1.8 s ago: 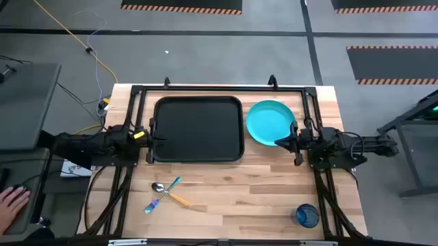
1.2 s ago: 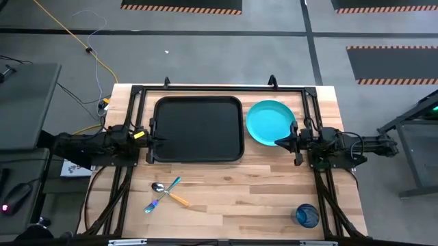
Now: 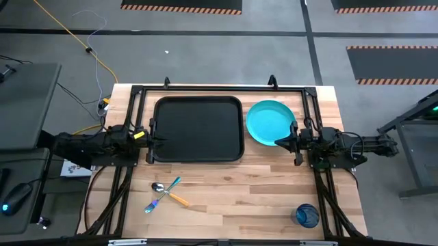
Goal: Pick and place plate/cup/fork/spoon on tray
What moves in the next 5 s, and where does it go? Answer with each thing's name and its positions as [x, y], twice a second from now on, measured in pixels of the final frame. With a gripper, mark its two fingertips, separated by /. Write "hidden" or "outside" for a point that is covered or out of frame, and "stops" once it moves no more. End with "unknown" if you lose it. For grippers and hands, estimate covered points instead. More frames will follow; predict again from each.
left gripper: [169, 140]/[169, 141] [169, 140]/[169, 141] [169, 140]/[169, 141] [169, 140]/[169, 141] [169, 140]/[169, 141] [169, 138]/[169, 140] [169, 141]/[168, 143] [170, 163]/[165, 169] [171, 185]/[161, 195] [171, 190]/[163, 199] [171, 191]/[165, 198]

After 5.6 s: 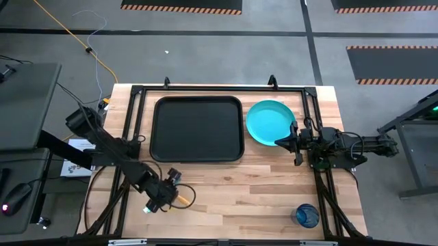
metal spoon with wooden handle: [170, 194] [178, 170] [186, 147] [191, 138] [193, 138] [195, 136] [196, 133] [196, 130] [196, 129] [219, 139] [220, 138]
left gripper: [170, 193]/[168, 196] [179, 169]/[177, 172] [188, 145]/[187, 148] [192, 136]/[192, 138] [193, 137]/[193, 139] [196, 135]/[196, 137] [197, 131]/[197, 133] [198, 128]/[198, 131] [198, 127]/[198, 130] [196, 127]/[196, 134] [195, 127]/[194, 135]
right gripper: [274, 141]/[274, 143] [274, 141]/[274, 143] [274, 141]/[274, 143] [274, 137]/[274, 138] [273, 129]/[273, 131] [239, 117]/[236, 125] [207, 120]/[206, 131] [201, 114]/[199, 125] [201, 118]/[199, 122] [201, 116]/[201, 118] [207, 121]/[207, 124]

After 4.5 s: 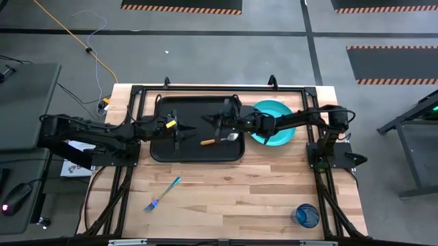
metal spoon with wooden handle: [220, 139] [219, 138] [219, 137] [219, 138] [219, 138] [221, 133] [221, 130] [219, 130] [220, 132] [226, 130] [219, 126]
left gripper: [196, 127]/[196, 134] [195, 127]/[194, 135] [194, 127]/[193, 135] [194, 127]/[193, 135] [194, 127]/[193, 135] [194, 127]/[193, 135] [190, 127]/[190, 135] [184, 126]/[183, 135] stops
right gripper: [201, 116]/[201, 118] [207, 121]/[207, 124] [214, 128]/[214, 134] [219, 134]/[220, 141] [220, 136]/[221, 140] [222, 131]/[222, 135] [223, 129]/[223, 132] [222, 129]/[222, 132] [223, 131]/[223, 134] [226, 128]/[225, 131] [217, 124]/[216, 126]

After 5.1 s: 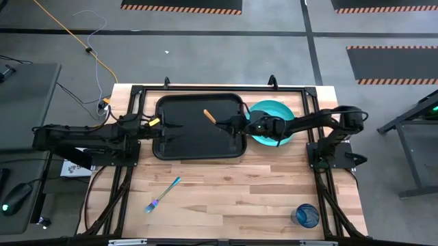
metal spoon with wooden handle: [218, 126] [217, 126] [217, 126] [216, 126] [215, 126] [205, 133] [199, 134] [198, 131] [197, 130] [194, 127] [184, 118]
left gripper: [183, 126]/[183, 135] [183, 125]/[183, 134] [183, 124]/[183, 134] [183, 123]/[183, 133] [187, 124]/[187, 134] [192, 124]/[191, 134] [194, 122]/[193, 134] [196, 120]/[196, 133] [197, 121]/[197, 130] [194, 123]/[194, 126] [185, 115]/[187, 117]
right gripper: [216, 123]/[215, 126] [215, 123]/[215, 126] [215, 123]/[214, 126] [215, 123]/[214, 126] [213, 123]/[213, 126] [204, 131]/[204, 134] [198, 132]/[198, 135] [198, 131]/[198, 133] [197, 129]/[197, 132] [198, 128]/[198, 132] [202, 120]/[200, 129]

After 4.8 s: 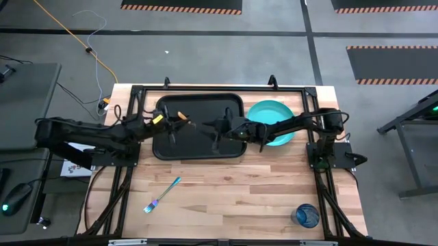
metal spoon with wooden handle: [188, 121] [180, 113] [181, 113] [185, 113] [188, 114] [192, 115] [203, 114] [211, 121] [210, 134] stops
left gripper: [189, 118]/[190, 121] [179, 109]/[181, 112] [180, 109]/[182, 112] [180, 108]/[183, 113] [179, 108]/[183, 114] [179, 107]/[183, 115] [178, 109]/[182, 118] [181, 114]/[183, 124] [188, 123]/[187, 134] [193, 130]/[191, 141] [193, 131]/[191, 142]
right gripper: [202, 123]/[201, 132] [203, 116]/[198, 125] [194, 118]/[189, 126] [196, 117]/[192, 123] [198, 115]/[195, 120] [201, 114]/[198, 116] [212, 113]/[210, 116] [219, 119]/[218, 122] [217, 131]/[217, 134] stops

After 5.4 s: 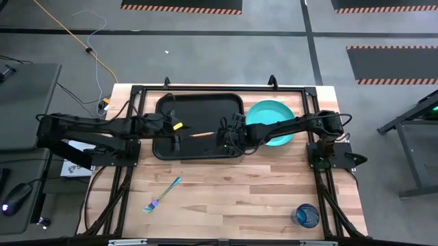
metal spoon with wooden handle: [212, 133] [211, 134] [211, 134] [209, 134] [208, 137] [207, 140] stops
left gripper: [191, 128]/[190, 139] [199, 133]/[197, 143] [199, 133]/[198, 141] [200, 135]/[199, 138] [202, 134]/[200, 140] [204, 133]/[201, 143] [203, 138]/[200, 147] [201, 143]/[199, 150] [201, 143]/[200, 149] [202, 141]/[200, 147] [202, 139]/[201, 145]
right gripper: [218, 131]/[218, 134] [217, 132]/[217, 135] [216, 132]/[216, 135] [211, 133]/[211, 137] [212, 135]/[212, 139] [213, 138]/[213, 141] [212, 140]/[212, 142] [212, 141]/[212, 144] [211, 140]/[211, 143] stops

